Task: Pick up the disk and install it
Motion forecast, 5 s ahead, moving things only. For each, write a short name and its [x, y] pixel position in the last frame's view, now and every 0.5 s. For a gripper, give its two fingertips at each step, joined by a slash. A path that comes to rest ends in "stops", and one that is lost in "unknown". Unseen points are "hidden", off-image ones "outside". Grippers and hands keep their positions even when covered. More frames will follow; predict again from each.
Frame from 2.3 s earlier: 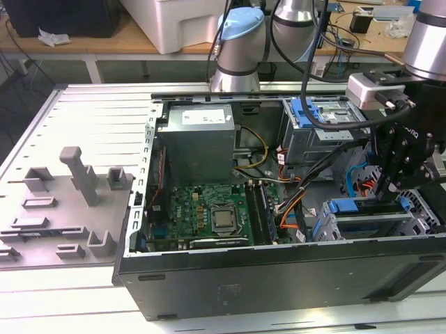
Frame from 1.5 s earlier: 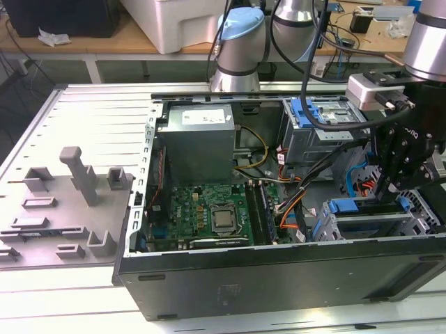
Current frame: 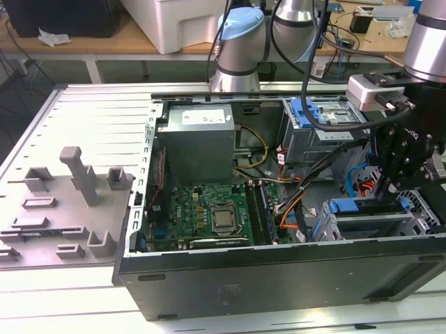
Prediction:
gripper: [384, 193]/[387, 196] [384, 193]/[387, 196] [384, 193]/[387, 196] [384, 193]/[386, 197] [381, 185]/[393, 199] [380, 182]/[395, 201] [380, 182]/[395, 201] [380, 182]/[395, 201] [380, 182]/[396, 200] [383, 178]/[399, 196] [386, 173]/[402, 192]

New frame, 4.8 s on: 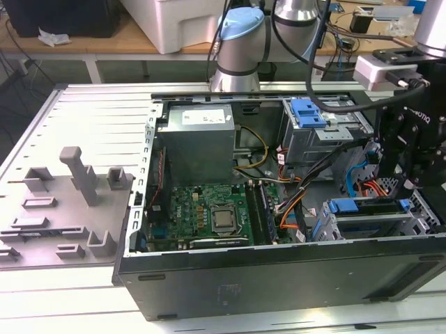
gripper: [386, 174]/[402, 192] [387, 170]/[403, 189] [387, 164]/[404, 181] [392, 161]/[411, 177] [389, 156]/[407, 171] [386, 150]/[404, 164] [383, 146]/[401, 159] [381, 146]/[398, 158] [378, 145]/[396, 157] [379, 147]/[396, 158] [374, 146]/[391, 156]

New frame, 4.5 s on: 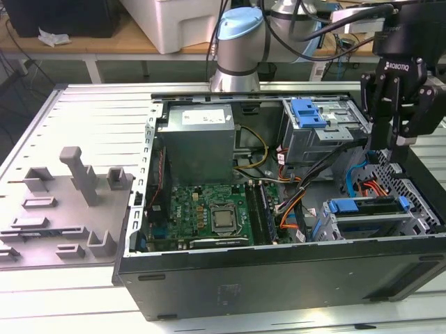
gripper: [379, 147]/[396, 158] [374, 146]/[391, 156] [367, 145]/[384, 155] [368, 148]/[386, 157] [368, 152]/[385, 160] [368, 152]/[385, 160] [369, 153]/[383, 159] stops

